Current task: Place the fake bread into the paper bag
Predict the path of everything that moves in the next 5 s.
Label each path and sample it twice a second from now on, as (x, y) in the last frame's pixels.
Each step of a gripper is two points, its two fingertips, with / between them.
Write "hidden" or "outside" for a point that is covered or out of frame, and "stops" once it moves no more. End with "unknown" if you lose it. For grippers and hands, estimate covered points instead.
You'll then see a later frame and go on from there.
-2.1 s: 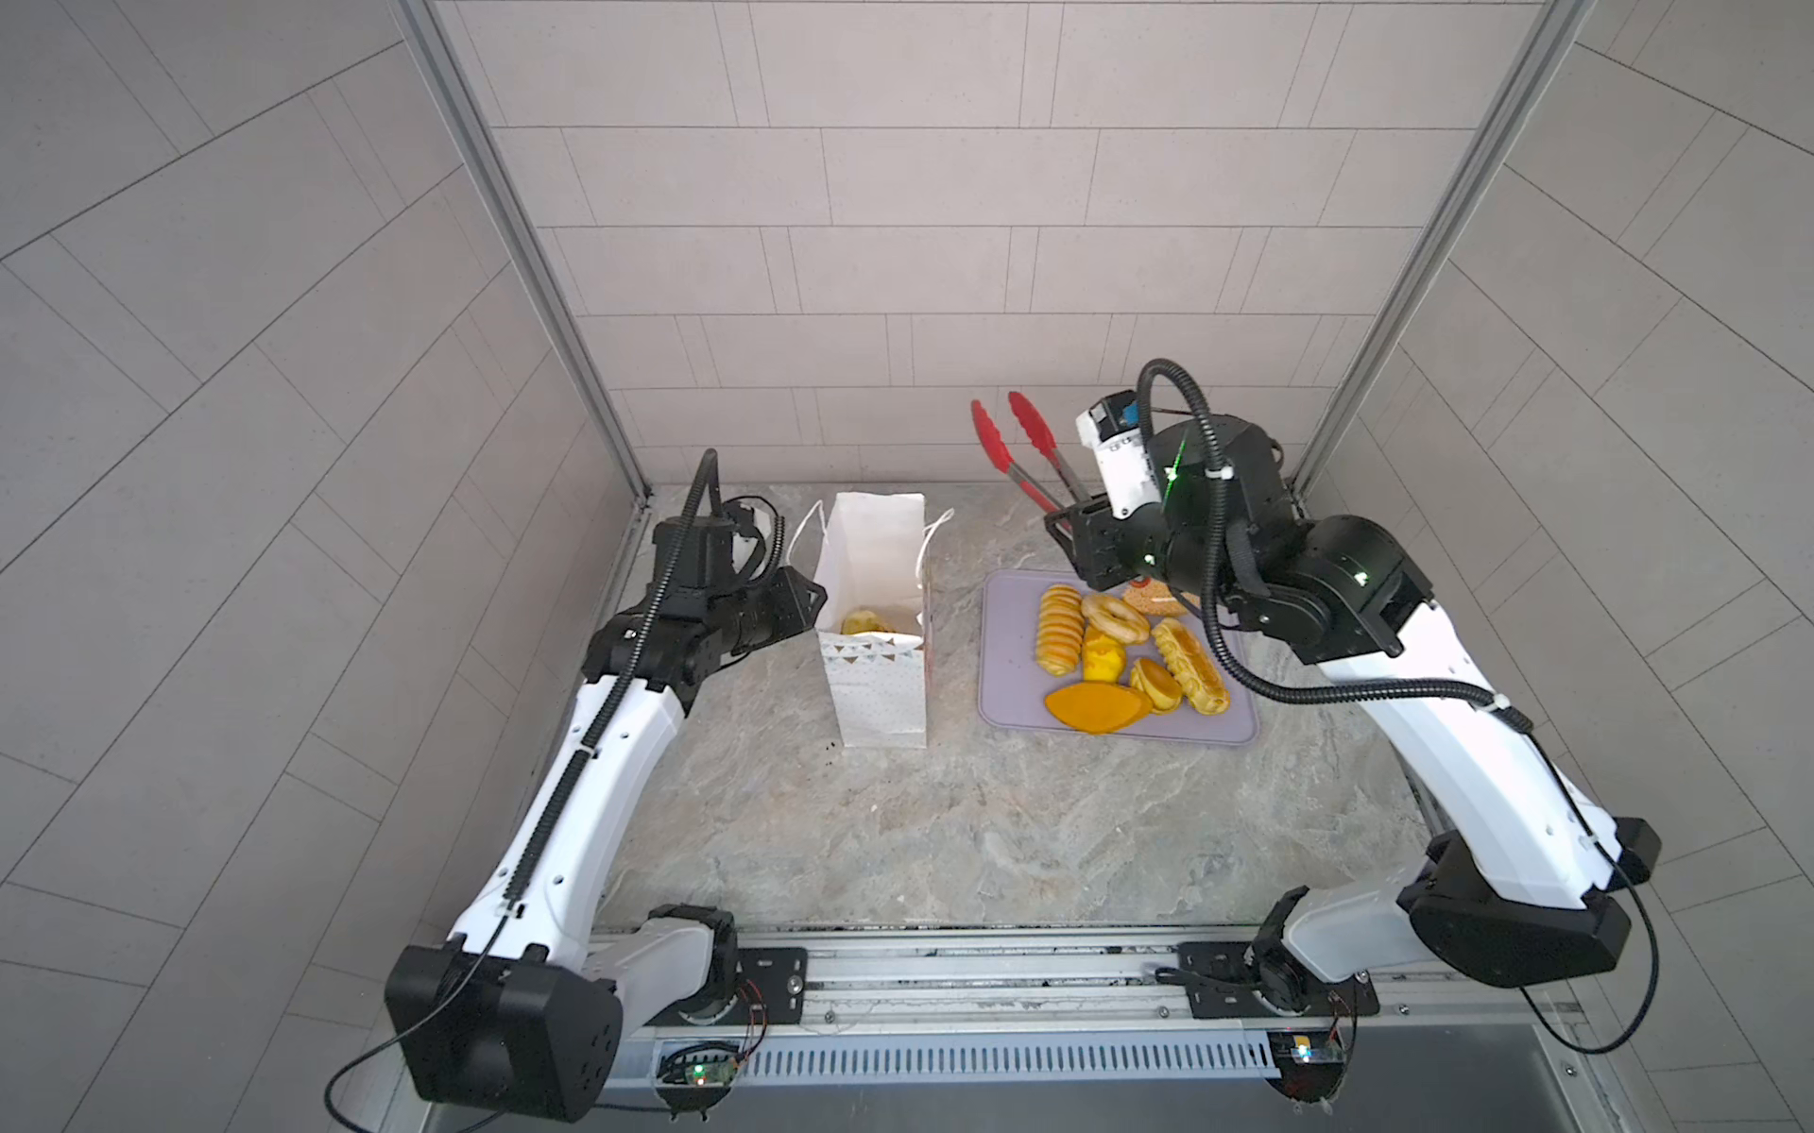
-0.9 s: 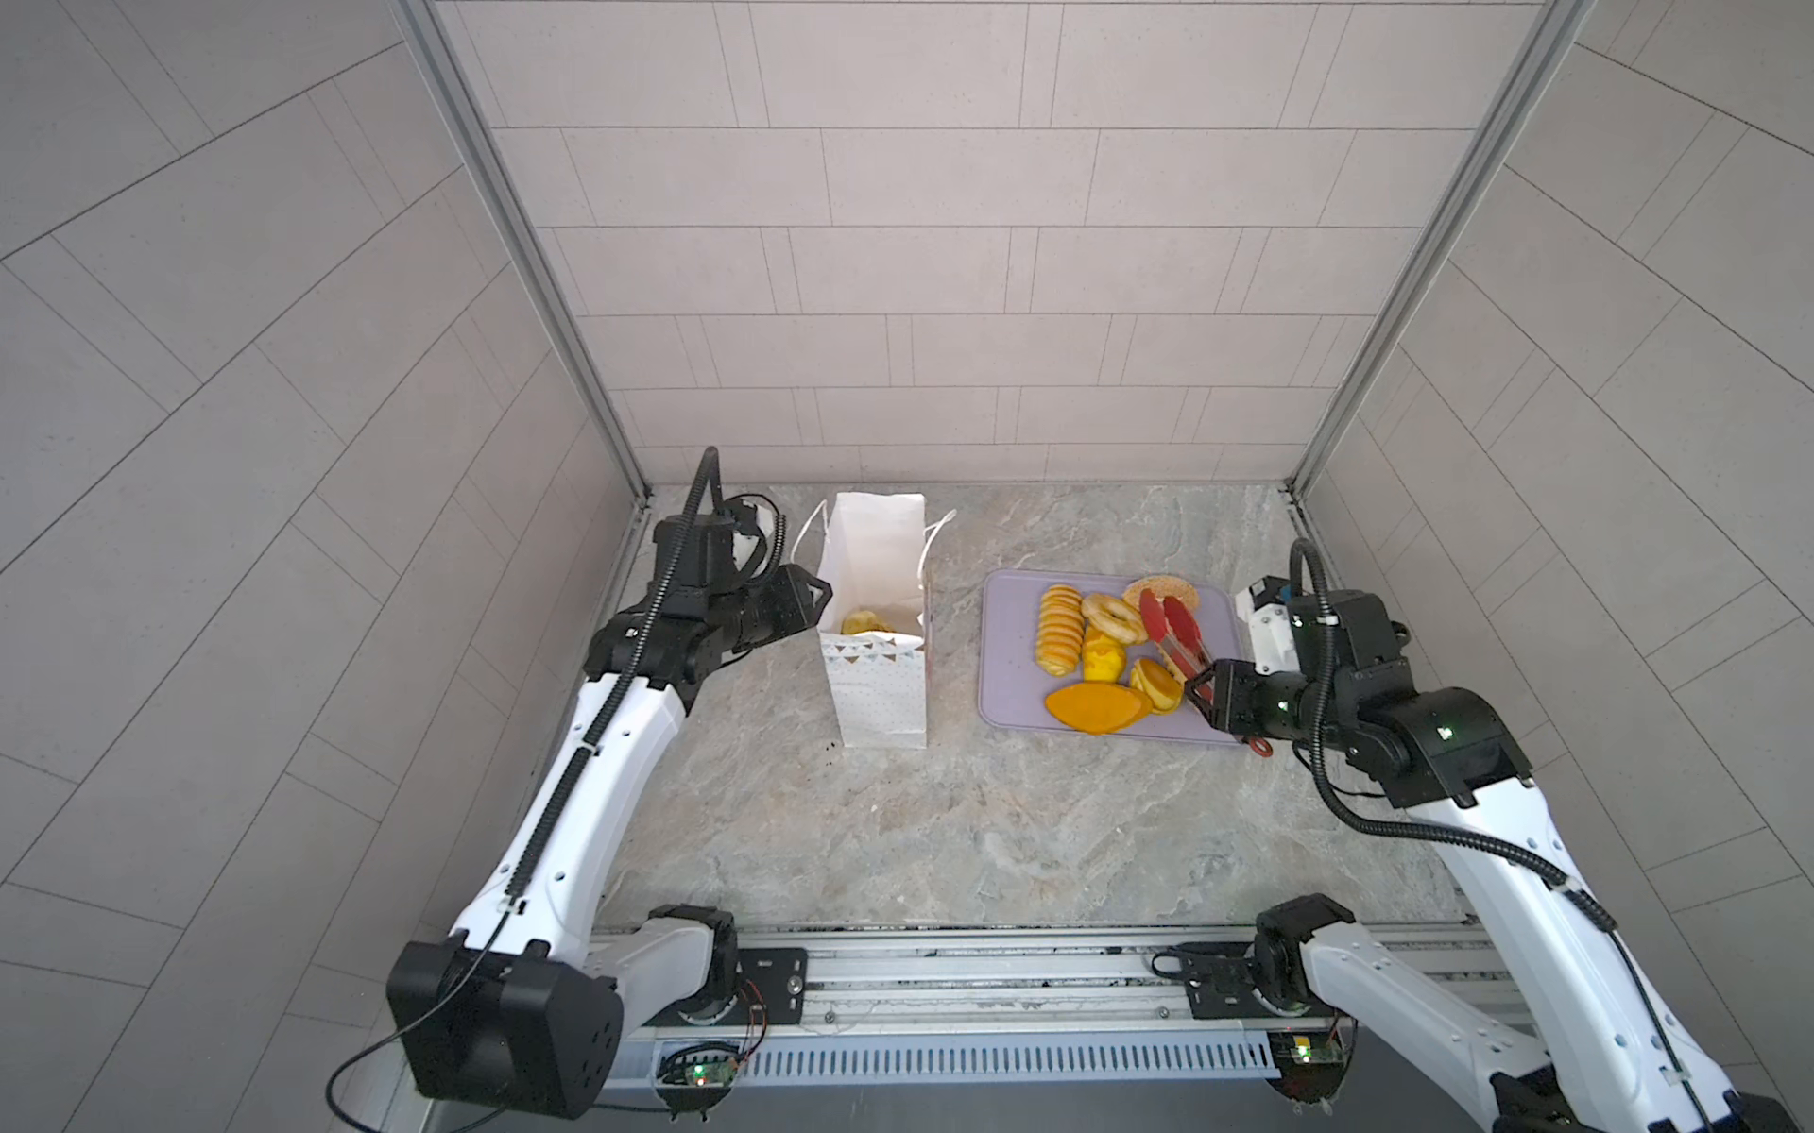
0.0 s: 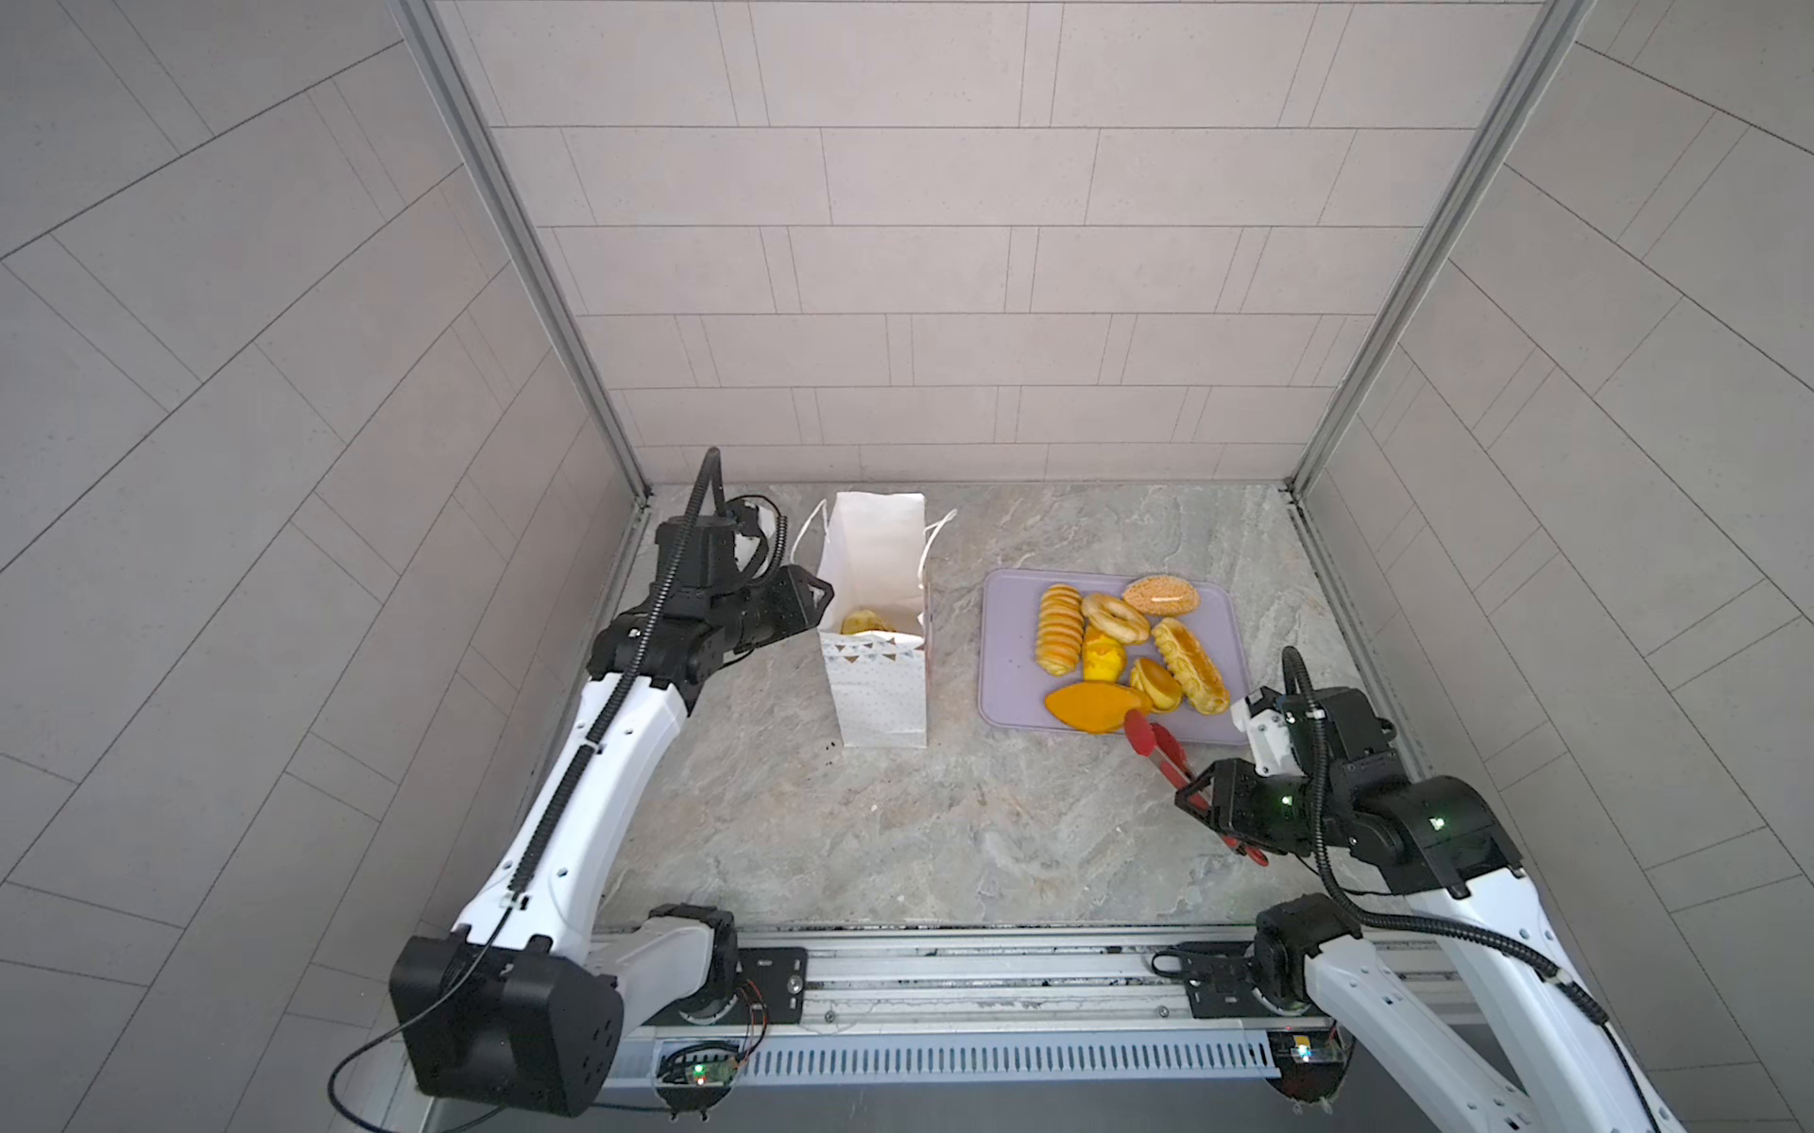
flat oval orange bread: (1097, 705) (1097, 705) (1094, 700) (1088, 693) (1091, 679) (1102, 647) (1111, 591) (1102, 517) (1057, 453) (966, 443) (919, 474)
red tongs: (1196, 787) (1180, 775) (1167, 760) (1160, 750) (1166, 739) (1179, 710) (1190, 658) (1181, 591) (1145, 530) (1060, 502) (1006, 522)
right gripper: (1179, 796)/(1202, 779) (1163, 786)/(1186, 769) (1151, 772)/(1174, 756) (1150, 761)/(1169, 749) (1158, 752)/(1175, 741) (1173, 727)/(1190, 716) (1182, 678)/(1199, 666) (1176, 612)/(1193, 600) (1145, 555)/(1165, 541) (1070, 537)/(1090, 525) (1023, 558)/(1043, 543)

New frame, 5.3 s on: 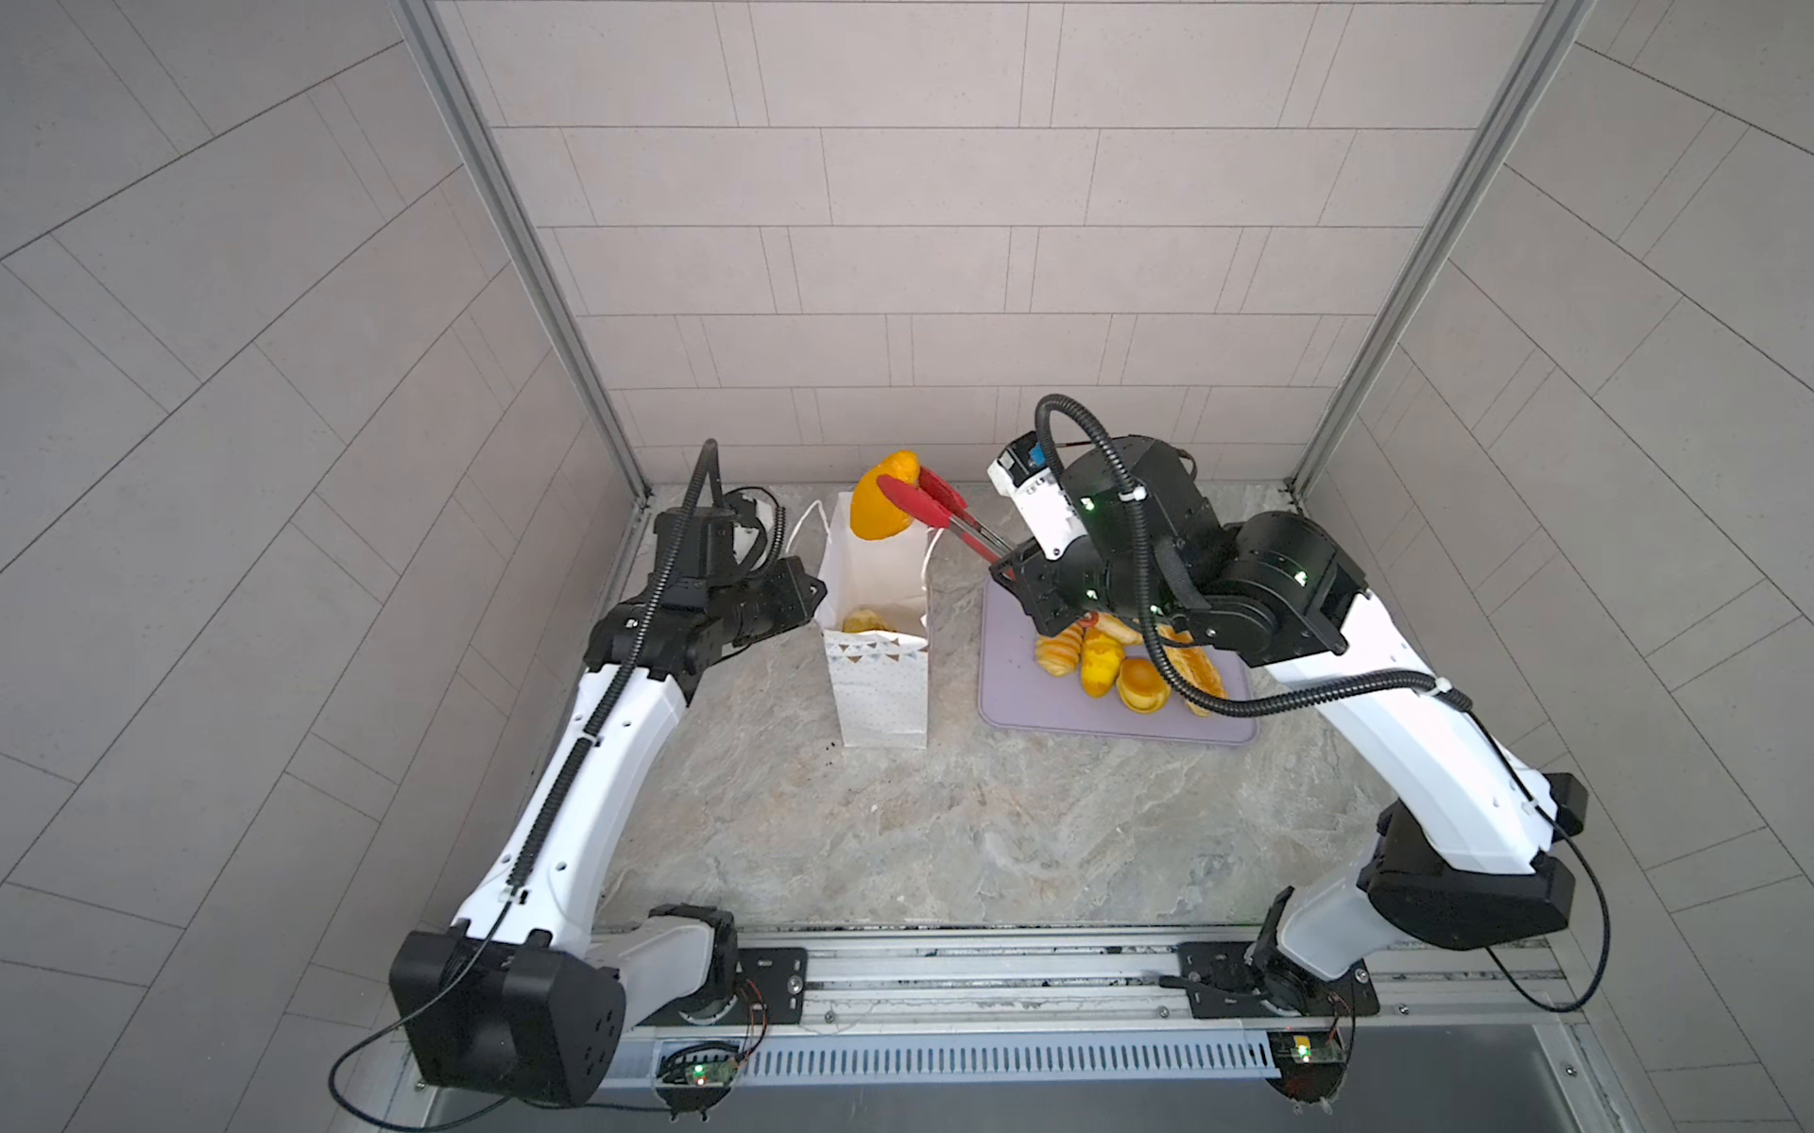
flat oval orange bread: (887, 496) (877, 523) (880, 545) (894, 579) (898, 628) stops
red tongs: (969, 535) (950, 553) (942, 571) (938, 574) (938, 568) (980, 540) (1101, 533) (1171, 594) (1191, 656) (1195, 691) (1200, 720)
right gripper: (992, 572)/(1012, 555) (970, 593)/(988, 572) (956, 609)/(973, 583) (949, 609)/(968, 578) (948, 607)/(969, 571) (992, 587)/(1021, 556) (1098, 578)/(1135, 559) (1156, 623)/(1192, 609) (1171, 672)/(1203, 660) (1173, 702)/(1203, 691) (1179, 728)/(1208, 716)

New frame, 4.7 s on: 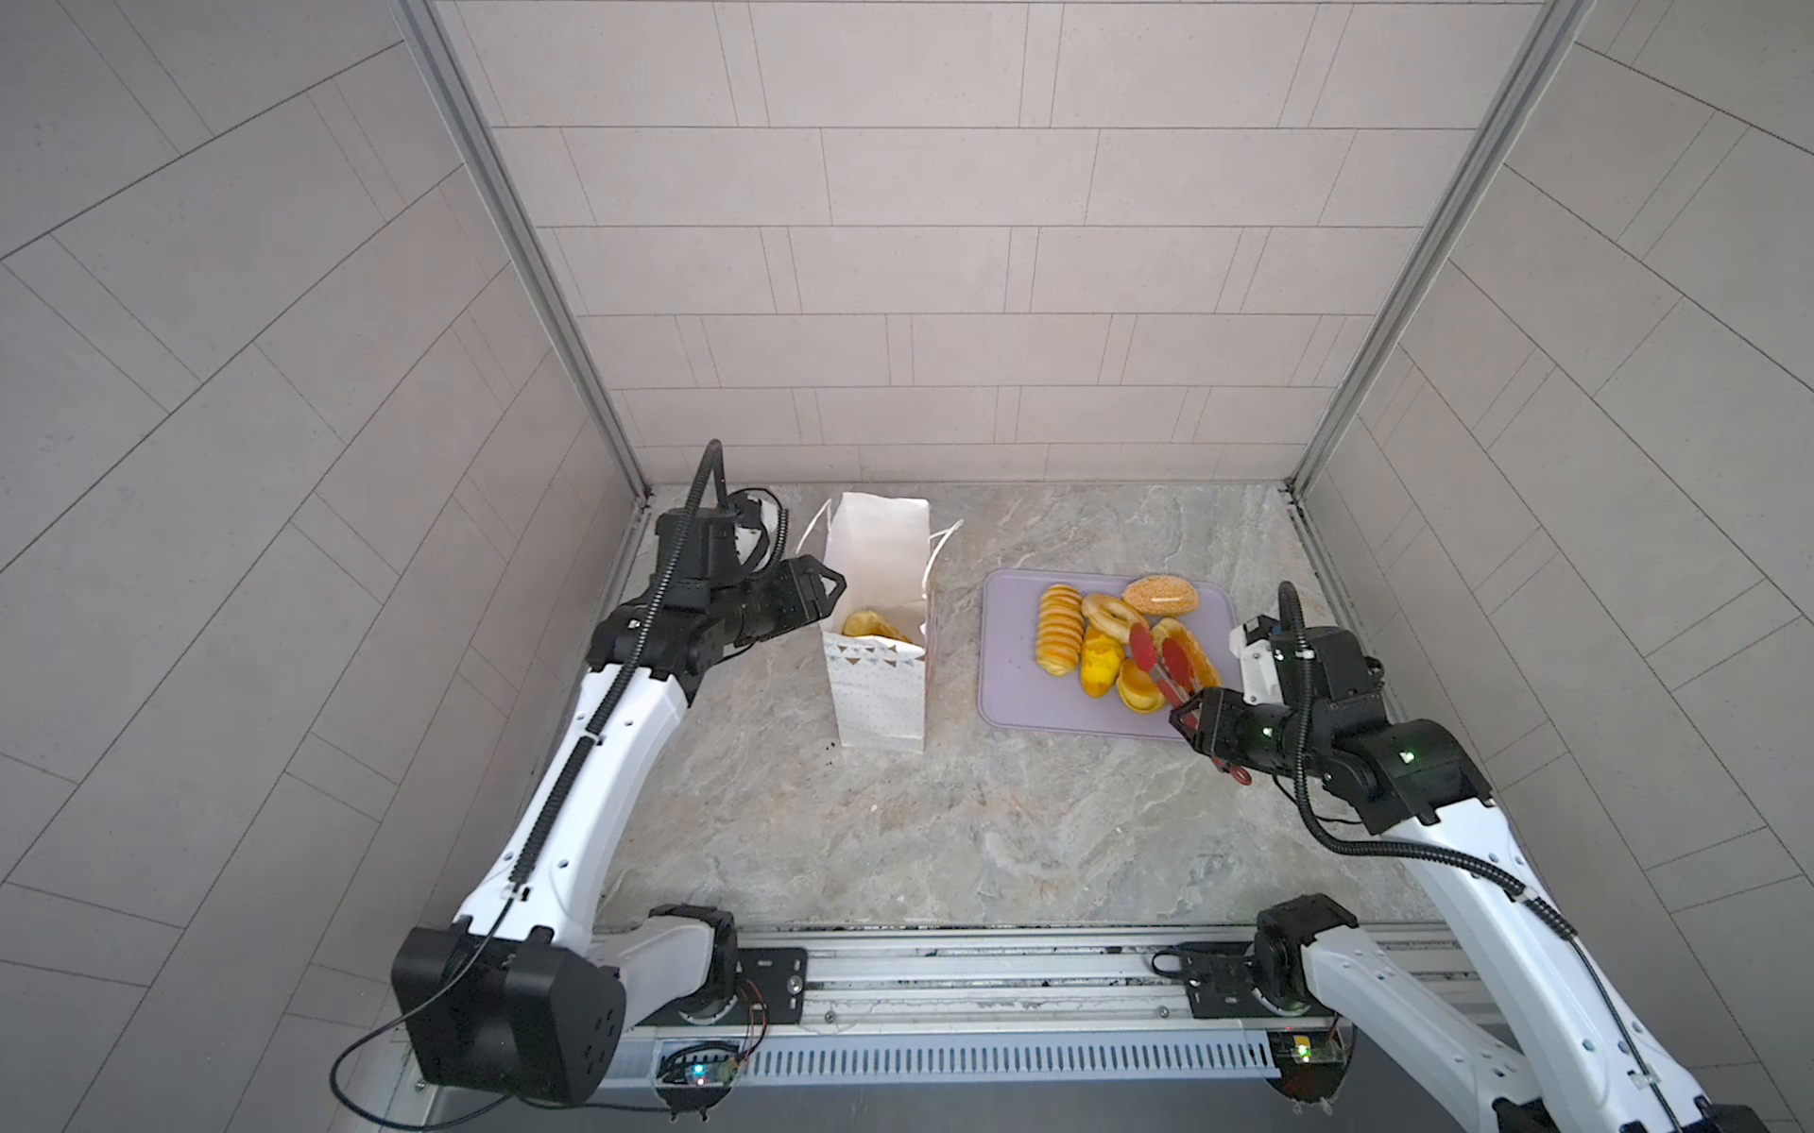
round golden tart: (1142, 685) (1142, 685) (1142, 685) (1142, 685) (1142, 685) (1140, 681) (1135, 678) (1132, 675) (1137, 664) (1148, 639) (1153, 584)
red tongs: (1193, 705) (1207, 732) (1207, 749) (1203, 753) (1193, 749) (1182, 738) (1175, 735) (1175, 734) (1185, 727) (1198, 713) (1204, 667)
right gripper: (1173, 714)/(1202, 702) (1185, 741)/(1213, 727) (1184, 757)/(1212, 743) (1180, 761)/(1206, 747) (1173, 755)/(1200, 741) (1164, 747)/(1191, 733) (1160, 745)/(1184, 731) (1166, 747)/(1186, 735) (1178, 744)/(1196, 732) (1190, 730)/(1207, 718) (1197, 684)/(1214, 672)

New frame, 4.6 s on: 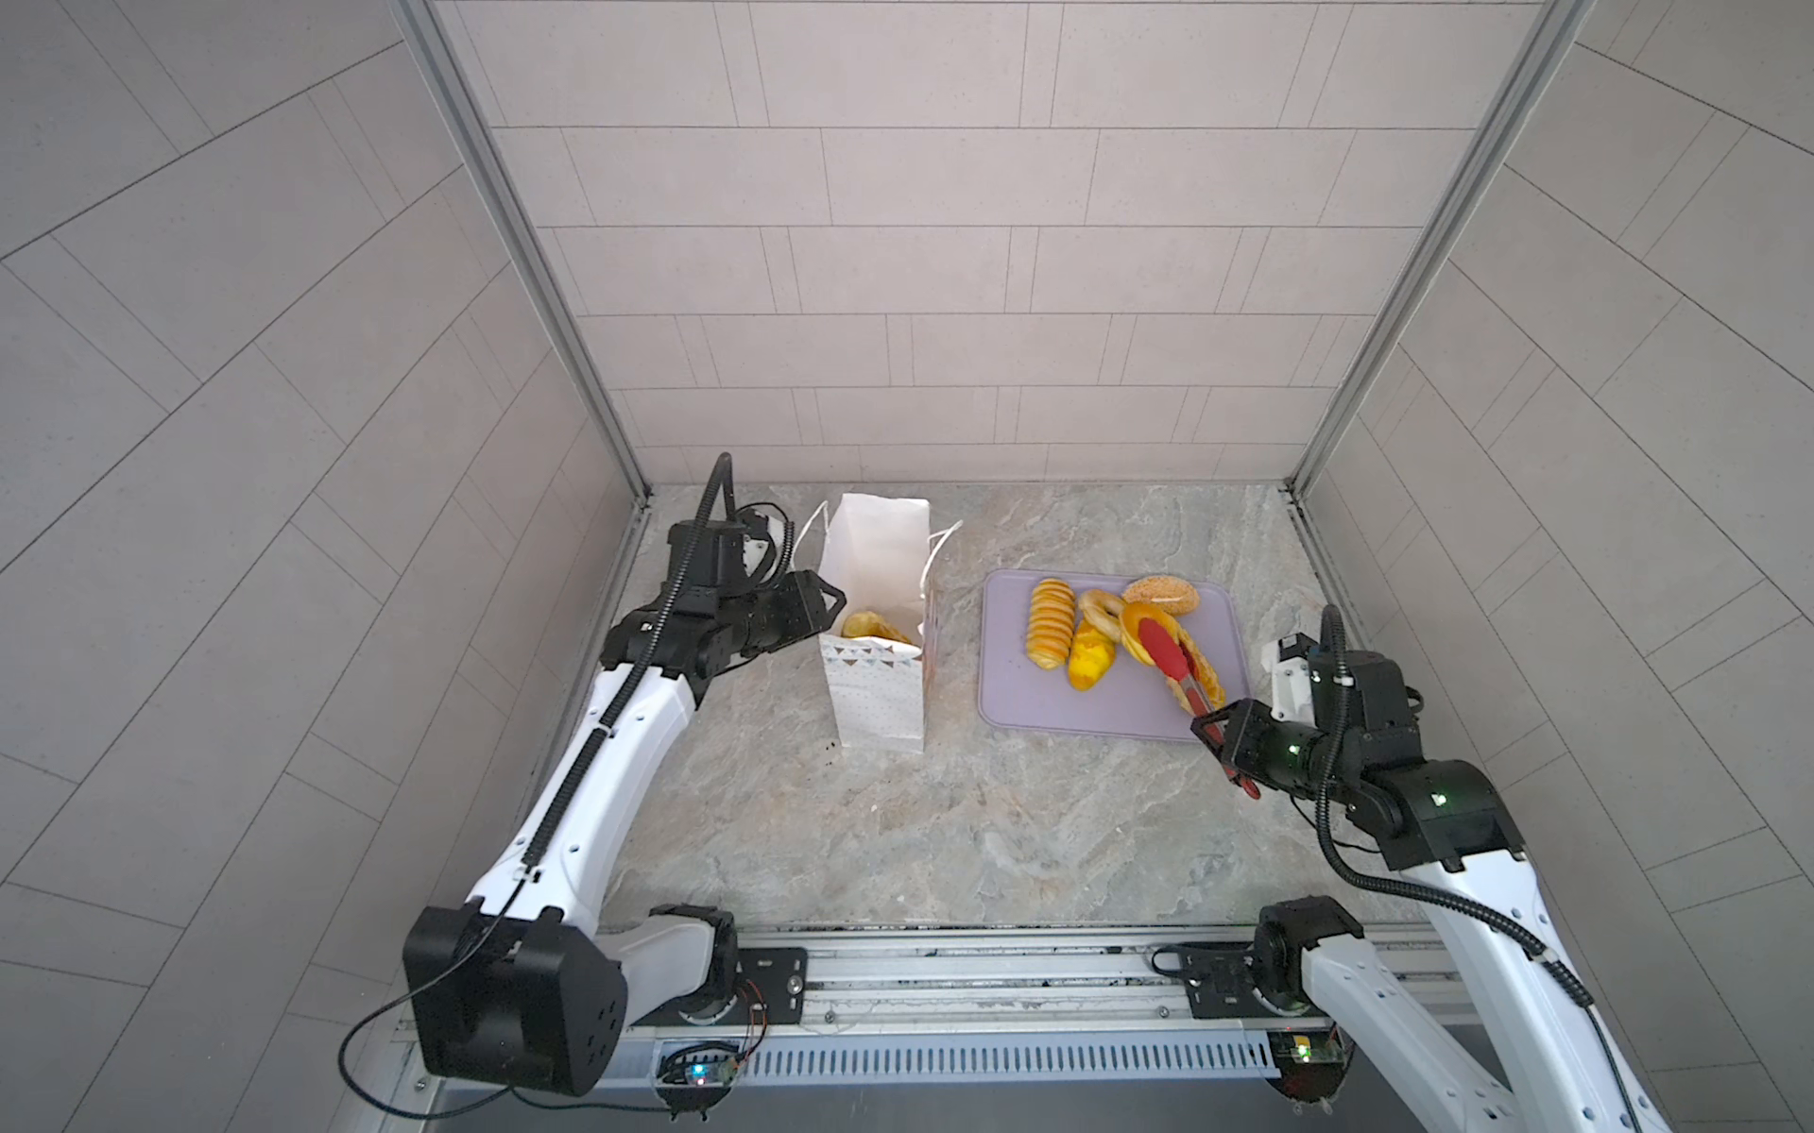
round golden tart: (1151, 632) (1154, 566) (1088, 493) (1001, 493) (914, 493) (878, 509) (887, 523) (899, 542) (906, 595) stops
red tongs: (1202, 708) (1205, 651) (1156, 583) (1076, 567) (996, 550) (956, 556) (955, 568) (961, 567) (970, 559) (1017, 571) (1074, 587)
right gripper: (1193, 725)/(1210, 714) (1199, 668)/(1216, 657) (1154, 606)/(1173, 595) (1082, 598)/(1103, 584) (1010, 590)/(1032, 574) (976, 598)/(997, 578) (971, 606)/(992, 580) (972, 604)/(995, 573) (977, 599)/(1002, 568) (1020, 602)/(1047, 574) (1072, 607)/(1101, 584)

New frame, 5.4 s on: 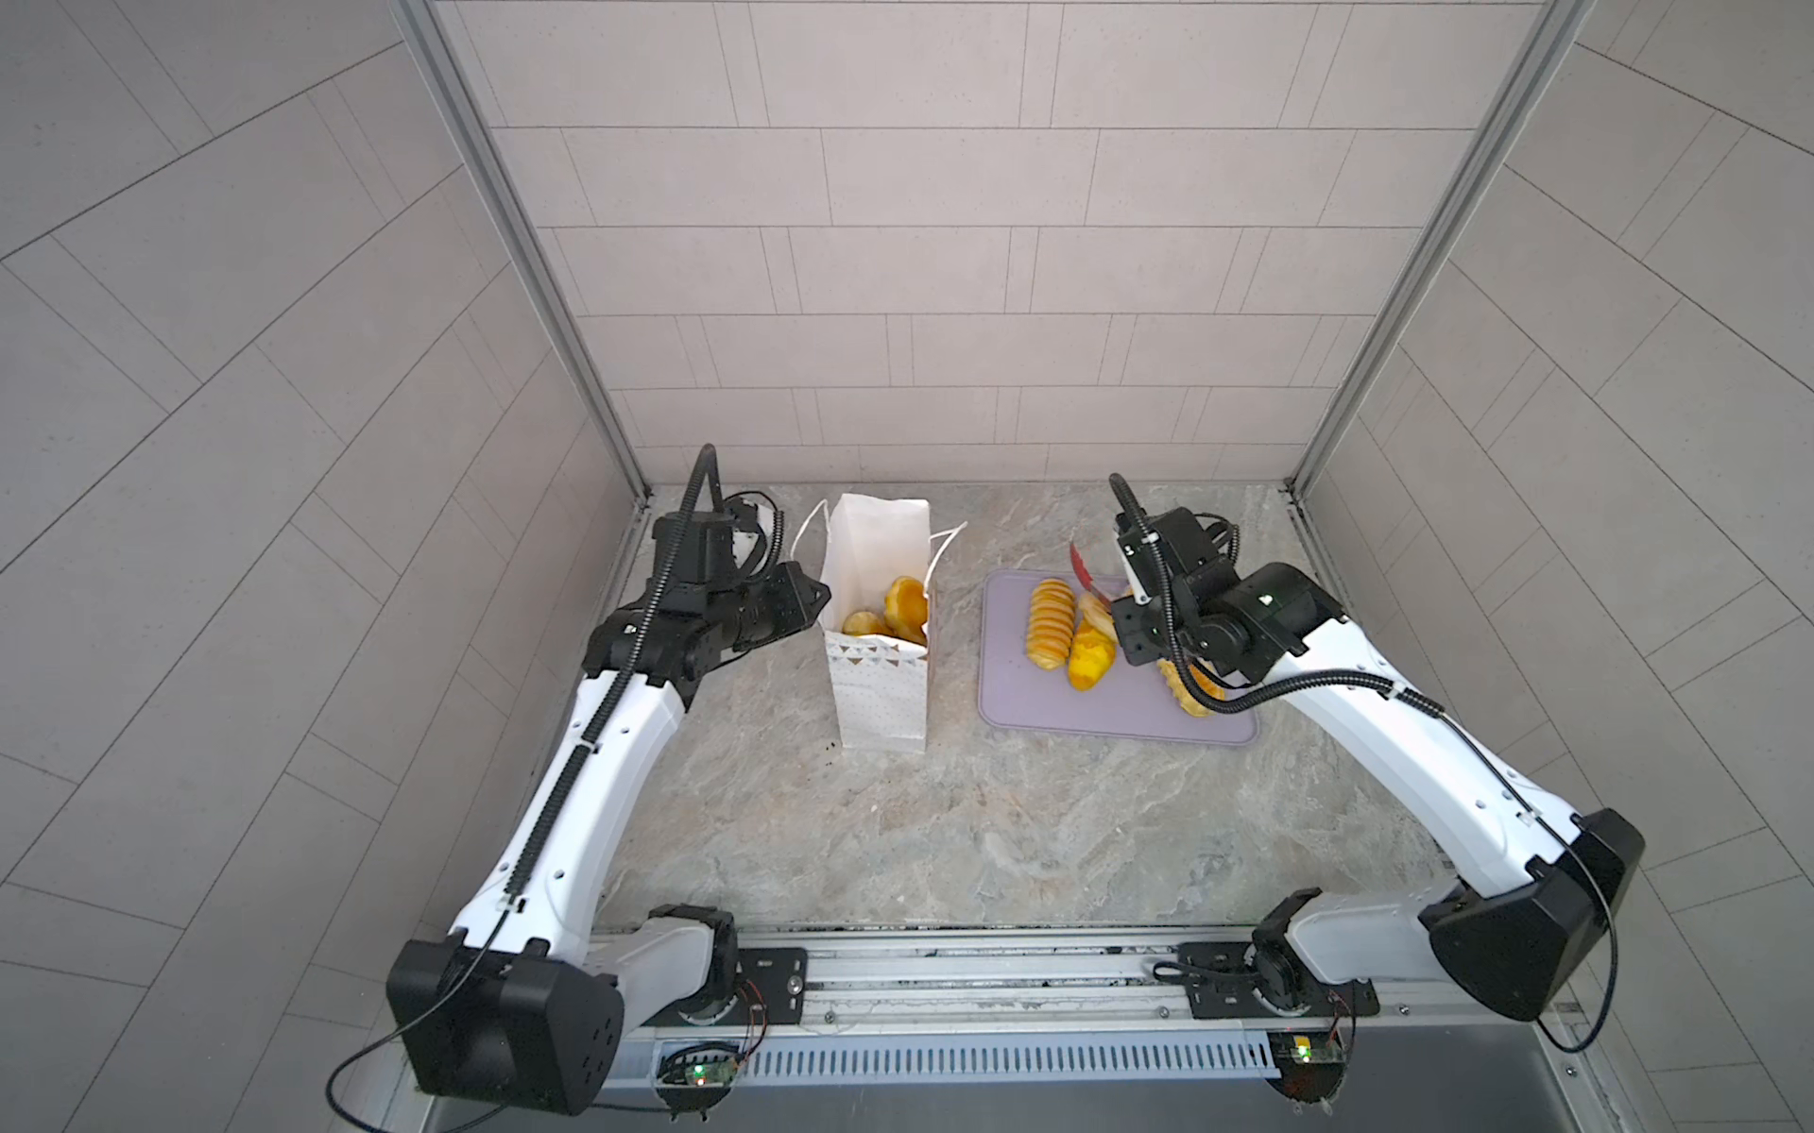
pale ring-shaped bread: (1111, 615) (1111, 615) hidden hidden hidden hidden hidden hidden (1101, 560) (1079, 513) (1033, 472)
red tongs: (1120, 600) hidden hidden (1117, 634) (1117, 634) (1117, 634) (1117, 634) (1125, 619) (1135, 596) (1127, 557) (1098, 520)
right gripper: (1114, 612)/(1145, 592) (1095, 626)/(1129, 609) (1087, 633)/(1118, 616) (1083, 632)/(1112, 617) (1083, 631)/(1109, 617) (1083, 630)/(1107, 617) (1083, 629)/(1105, 617) (1096, 615)/(1119, 601) (1116, 601)/(1138, 587) (1124, 577)/(1144, 563) (1100, 547)/(1120, 535)

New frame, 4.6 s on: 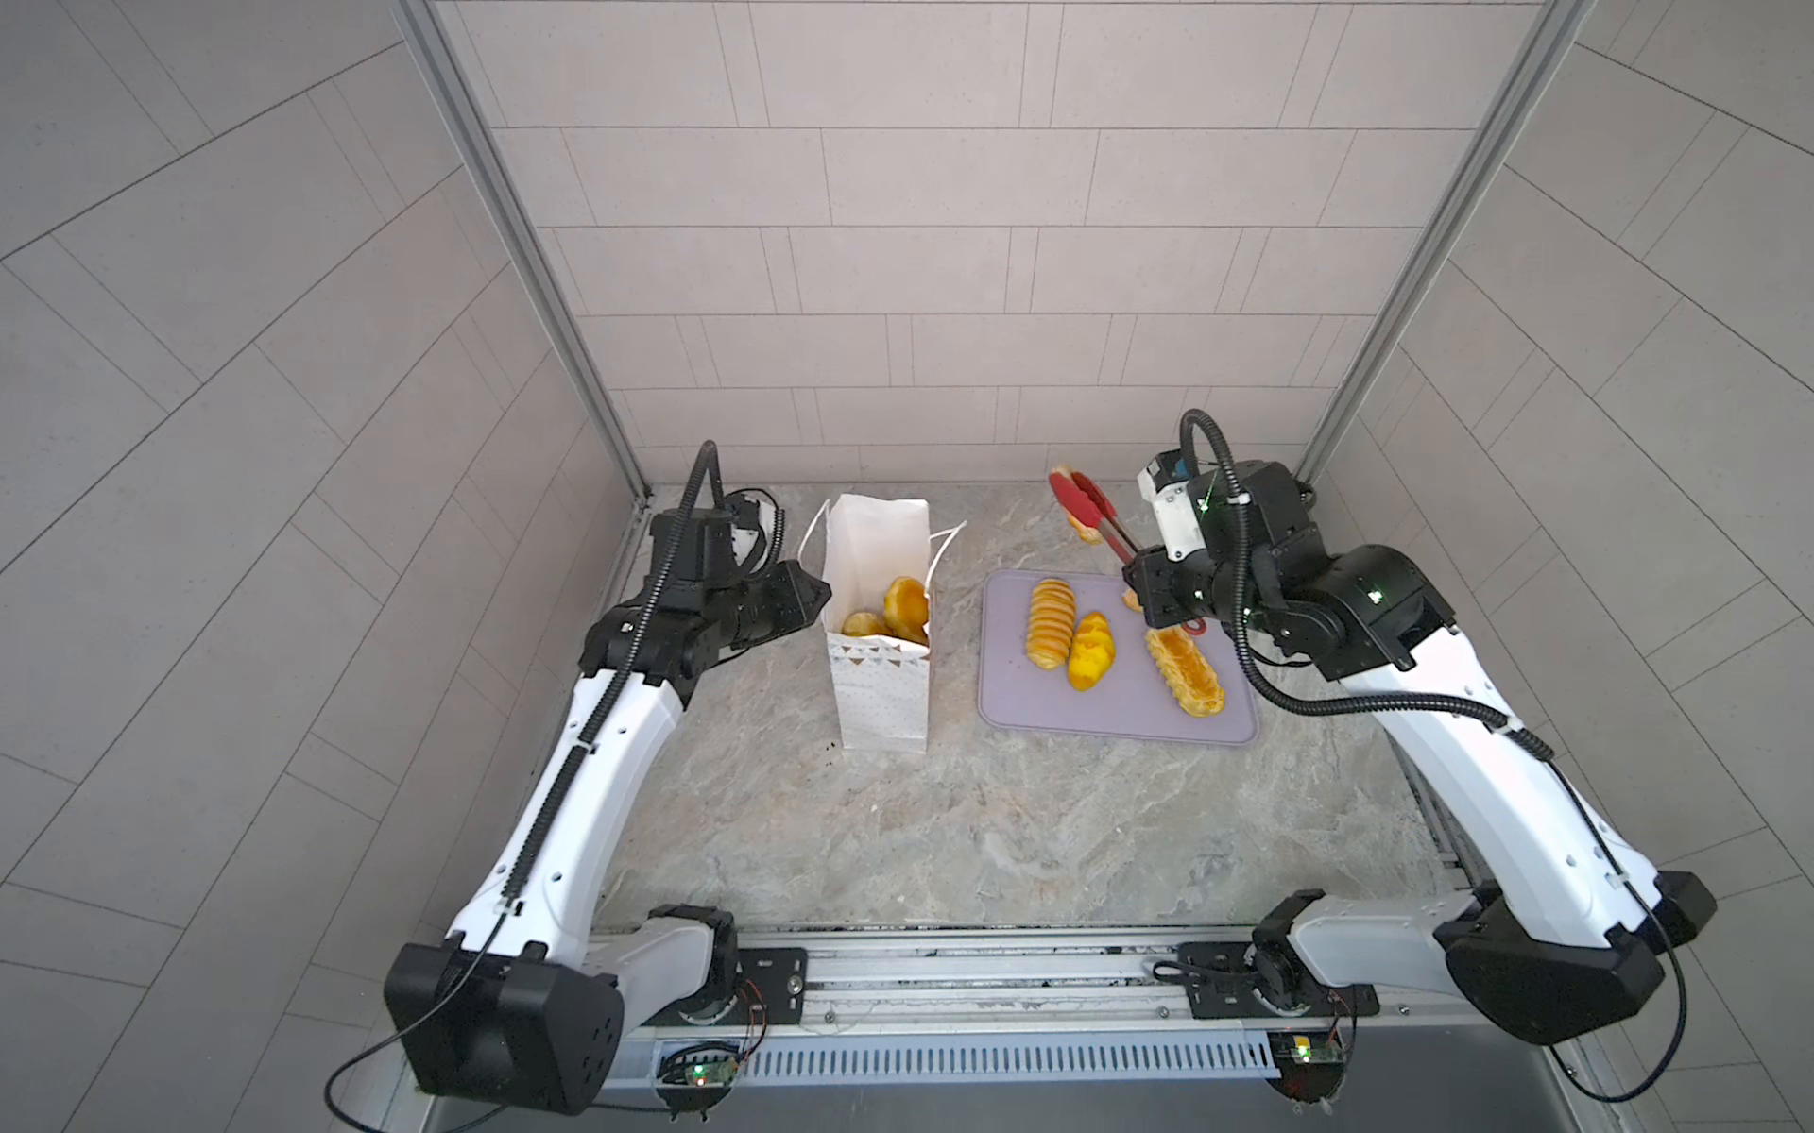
pale ring-shaped bread: (1074, 504) (1023, 465) (958, 425) (894, 484) (881, 530) (884, 544) hidden hidden hidden hidden hidden
red tongs: (1125, 550) (1091, 513) (1043, 479) (972, 526) (951, 563) (952, 574) (957, 573) (1005, 568) (1063, 562) (1122, 556) (1138, 612)
right gripper: (1125, 572)/(1145, 558) (1094, 541)/(1114, 530) (1052, 516)/(1071, 501) (990, 565)/(1010, 551) (969, 595)/(989, 583) (963, 605)/(985, 590) (961, 608)/(989, 587) (1003, 601)/(1032, 581) (1056, 590)/(1086, 574) (1109, 580)/(1140, 568) (1126, 628)/(1160, 614)

